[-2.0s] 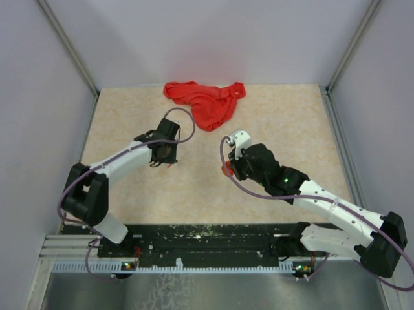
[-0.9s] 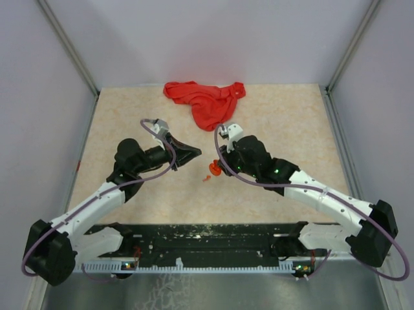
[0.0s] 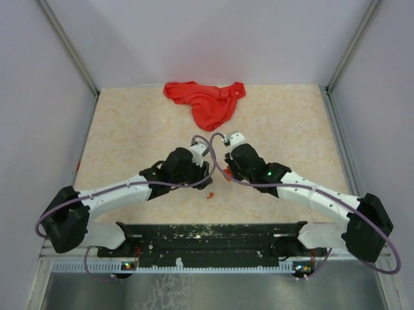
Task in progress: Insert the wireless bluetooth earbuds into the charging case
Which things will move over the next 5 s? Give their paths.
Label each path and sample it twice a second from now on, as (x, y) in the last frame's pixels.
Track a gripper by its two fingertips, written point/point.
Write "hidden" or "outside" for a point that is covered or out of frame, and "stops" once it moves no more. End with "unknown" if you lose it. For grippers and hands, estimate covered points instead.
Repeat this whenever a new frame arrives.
orange charging case: (228, 173) (241, 173) (245, 173) (247, 173) (248, 173) (245, 173) (238, 173) (229, 173) (221, 172) stops
orange earbud: (210, 195) (210, 196) (210, 196) (210, 196) (210, 196) (210, 196) hidden hidden (221, 169) stops
robot's left gripper: (205, 176)/(212, 180) (211, 187)/(217, 191) (212, 190)/(217, 193) (210, 192)/(215, 195) (210, 194)/(213, 196) (210, 193)/(211, 194) (200, 173)/(202, 174) (213, 162)/(214, 164) (221, 168)/(221, 170) stops
robot's right gripper: (231, 168)/(234, 167) (245, 170)/(248, 168) (250, 170)/(254, 169) (251, 170)/(254, 169) (251, 170)/(254, 169) (250, 170)/(254, 169) (242, 168)/(245, 167) (230, 168)/(233, 167) (223, 166)/(225, 164) stops

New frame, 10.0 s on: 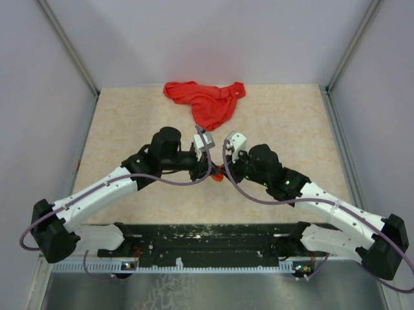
orange earbud: (219, 172) (219, 172) (219, 172) (219, 172) (219, 173) hidden hidden hidden hidden hidden (226, 214)
robot's left gripper: (218, 170)/(219, 171) (217, 171)/(218, 171) (218, 172)/(218, 172) (218, 172)/(218, 172) (218, 173)/(218, 174) (219, 173)/(219, 174) (219, 175)/(219, 176) (219, 176)/(219, 178) (219, 176)/(220, 182) (220, 179)/(220, 185) (221, 181)/(221, 189)
robot's right gripper: (219, 168)/(221, 166) (218, 169)/(221, 167) (218, 169)/(221, 167) (219, 169)/(221, 167) (218, 169)/(221, 167) (219, 169)/(221, 167) (219, 170)/(222, 168) (219, 173)/(221, 170) (219, 173)/(221, 171) (217, 176)/(219, 173) (215, 177)/(216, 175)

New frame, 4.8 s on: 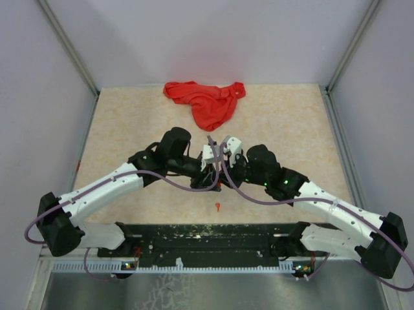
orange charging case: (219, 181) (217, 175) (224, 178) (217, 184) (214, 188) (212, 187) (210, 187) (210, 186) (208, 184) stops
orange earbud: (217, 207) (244, 228) stops
robot's left gripper: (221, 181)/(221, 189) (214, 175)/(217, 185) (203, 174)/(210, 183) (202, 178)/(207, 188) (208, 183)/(208, 195) (209, 190)/(209, 197) (210, 191)/(209, 197) (210, 193)/(210, 193) (207, 188)/(208, 190) stops
robot's right gripper: (215, 177)/(216, 175) (219, 169)/(221, 167) (226, 172)/(229, 170) (219, 178)/(222, 176) (215, 183)/(216, 180) (212, 180)/(213, 178) (211, 181)/(212, 178) (211, 181)/(213, 177) (220, 181)/(227, 174) (237, 211)/(244, 207) (242, 225)/(247, 223)

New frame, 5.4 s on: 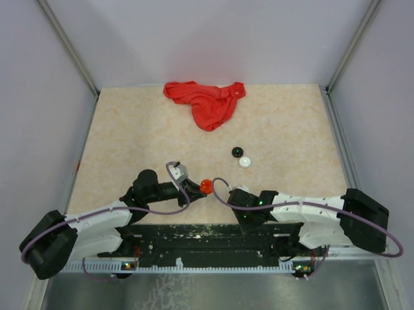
orange charging case: (206, 187) (206, 188) (204, 185) (203, 183) (202, 182) (200, 180) (195, 179) stops
robot's left gripper: (206, 191)/(207, 194) (206, 192)/(206, 195) (204, 188)/(205, 191) (203, 187)/(203, 190) (202, 187)/(203, 190) (201, 186)/(202, 189) (196, 183)/(197, 186) (195, 183)/(197, 186) (196, 183)/(197, 186) (196, 183)/(197, 186) (192, 180)/(194, 183)
robot's right gripper: (242, 231)/(247, 229) (242, 231)/(244, 230) (238, 218)/(239, 217) (238, 200)/(242, 199) (233, 202)/(239, 200) (224, 198)/(229, 196) (223, 195)/(228, 190) (224, 201)/(230, 194) (226, 205)/(231, 199) (230, 208)/(235, 204) (216, 202)/(222, 198)

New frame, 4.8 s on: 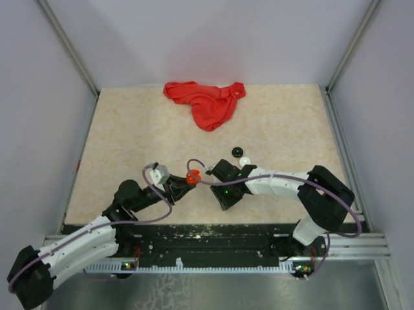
orange charging case: (193, 177) (191, 176) (190, 176) (191, 177) (191, 177) (192, 177) (194, 179) (198, 182) (205, 183) (207, 182) (209, 183)
robot's left gripper: (194, 181)/(195, 184) (191, 180)/(193, 183) (191, 181)/(193, 183) (192, 182)/(193, 184) (192, 182)/(194, 185) (193, 182)/(194, 185) (193, 183)/(194, 185) (199, 188)/(200, 190) (206, 188)/(207, 191) stops
robot's right gripper: (223, 208)/(228, 205) (213, 194)/(219, 189) (220, 198)/(226, 191) (225, 201)/(231, 196) (227, 203)/(232, 199) (228, 202)/(231, 199) (232, 199)/(234, 197) (233, 174)/(234, 172) (226, 175)/(226, 172) (220, 179)/(220, 176) (219, 181)/(218, 178)

